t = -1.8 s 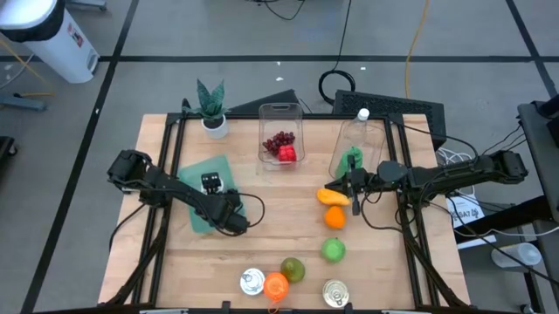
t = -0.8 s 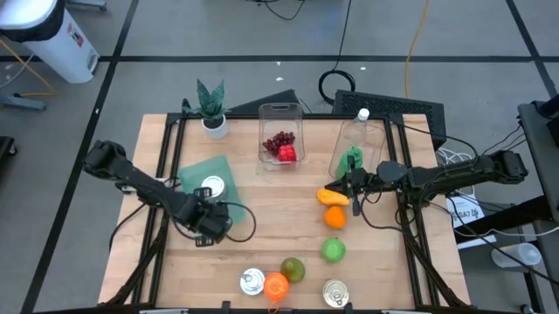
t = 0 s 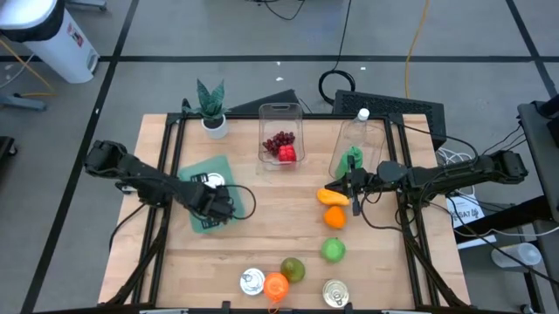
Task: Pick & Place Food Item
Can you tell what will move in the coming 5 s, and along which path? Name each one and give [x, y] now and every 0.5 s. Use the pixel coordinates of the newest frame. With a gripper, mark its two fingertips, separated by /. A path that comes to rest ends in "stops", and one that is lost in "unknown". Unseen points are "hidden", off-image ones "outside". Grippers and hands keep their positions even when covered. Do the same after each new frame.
silver tin can: [215, 185] [218, 179] [218, 175] [218, 174] [218, 171] stops
silver tin can: [252, 281] [252, 281] [252, 281] [252, 281] [252, 281] [252, 281] [252, 281] [253, 279] [256, 274] [260, 263] [271, 230]
robot's left gripper: [208, 198]/[208, 201] [208, 189]/[209, 191] [207, 188]/[209, 191] [219, 193]/[219, 195] [212, 187]/[213, 190] [225, 203]/[225, 206] [237, 247]/[236, 250] [243, 276]/[241, 279] [250, 275]/[248, 278] [254, 254]/[253, 257] [265, 219]/[265, 222]

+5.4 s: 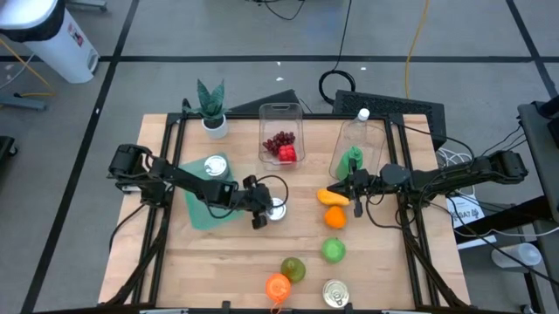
silver tin can: [274, 209] [267, 207] stops
robot's left gripper: [265, 204]/[266, 206] [266, 199]/[267, 202] [248, 203]/[249, 206] [245, 204]/[245, 207] [244, 200]/[243, 203] [245, 193]/[245, 196] [235, 189]/[235, 193] [223, 183]/[223, 186] [223, 182]/[222, 185] [223, 181]/[222, 184] [222, 177]/[222, 180]
robot's right gripper: [327, 188]/[327, 188] [327, 188]/[327, 188] [327, 188]/[327, 188] [327, 186]/[327, 186] [323, 186]/[323, 186] [317, 188]/[317, 188] [331, 193]/[331, 193] [345, 207]/[345, 207] [352, 198]/[352, 198] [351, 199]/[351, 199] [343, 196]/[343, 196]

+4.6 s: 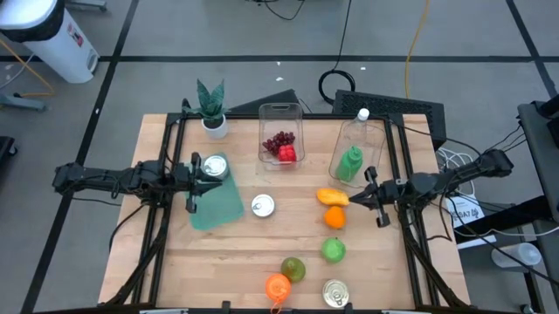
robot's left gripper: [223, 181]/[223, 184] [222, 177]/[222, 180] [223, 174]/[223, 177] [226, 173]/[226, 176] [227, 171]/[227, 173] [229, 176]/[229, 178] [229, 178]/[229, 181] stops
robot's right gripper: [350, 199]/[350, 199] [343, 196]/[343, 196] [343, 197]/[343, 197] [343, 193]/[343, 193] [341, 189]/[341, 189] [327, 201]/[326, 196] [301, 239]/[296, 219] [293, 271]/[282, 241] [279, 299]/[270, 268] stops

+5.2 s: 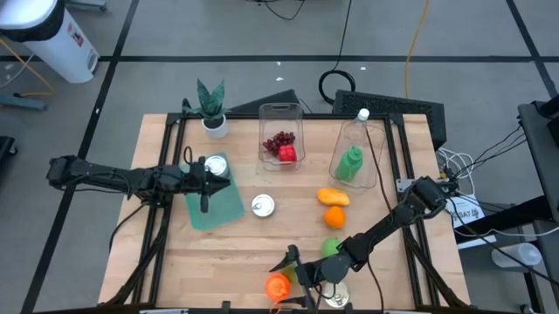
orange bottle: [278, 287] [278, 287] [276, 285] [284, 269] [327, 214] [367, 187] [368, 177] [369, 168] [369, 168] [372, 164] [378, 155]
green bottle: [349, 164] [349, 164] [349, 164] [349, 164] [349, 164] [349, 164] [349, 164] [351, 153] stops
clear bottle with white cap: [355, 133] [355, 133] [355, 133] [355, 133] [355, 133] [355, 133] [355, 133] [357, 124] stops
robot's right gripper: [279, 303]/[271, 274] [276, 300]/[268, 271] [274, 293]/[270, 276] [277, 282]/[274, 267] [334, 217]/[338, 200] [369, 191]/[372, 176] [364, 177]/[370, 165] [368, 167]/[375, 156] [366, 170]/[373, 158] [369, 167]/[376, 154] [383, 155]/[388, 142]

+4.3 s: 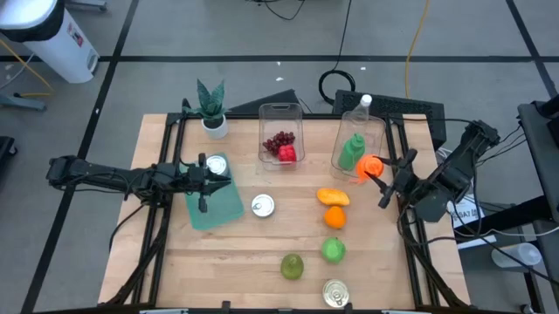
orange bottle: [369, 167] [376, 158] [382, 149] [389, 140] [386, 140] [384, 140] [383, 140] [378, 143] [370, 145] [366, 149] [366, 150]
robot's right gripper: [367, 169]/[374, 157] [380, 164]/[383, 149] [386, 144]/[394, 132] [387, 136]/[398, 129] [385, 134]/[397, 129] [386, 134]/[397, 131] [382, 134]/[395, 131] [377, 136]/[389, 132] [365, 140]/[375, 133] [362, 142]/[371, 135] [363, 142]/[373, 137]

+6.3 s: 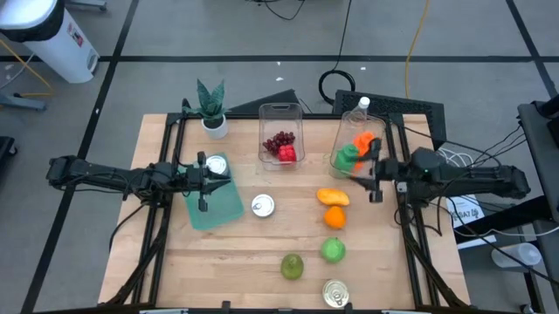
robot's right gripper: [347, 175]/[347, 160] [362, 171]/[362, 170] [352, 186]/[352, 186] [347, 180]/[347, 180] [345, 183]/[345, 182] [342, 182]/[342, 182] [342, 179]/[342, 179] [339, 181]/[339, 181] [331, 193]/[331, 193] [319, 198]/[320, 194] [319, 205]/[323, 189]

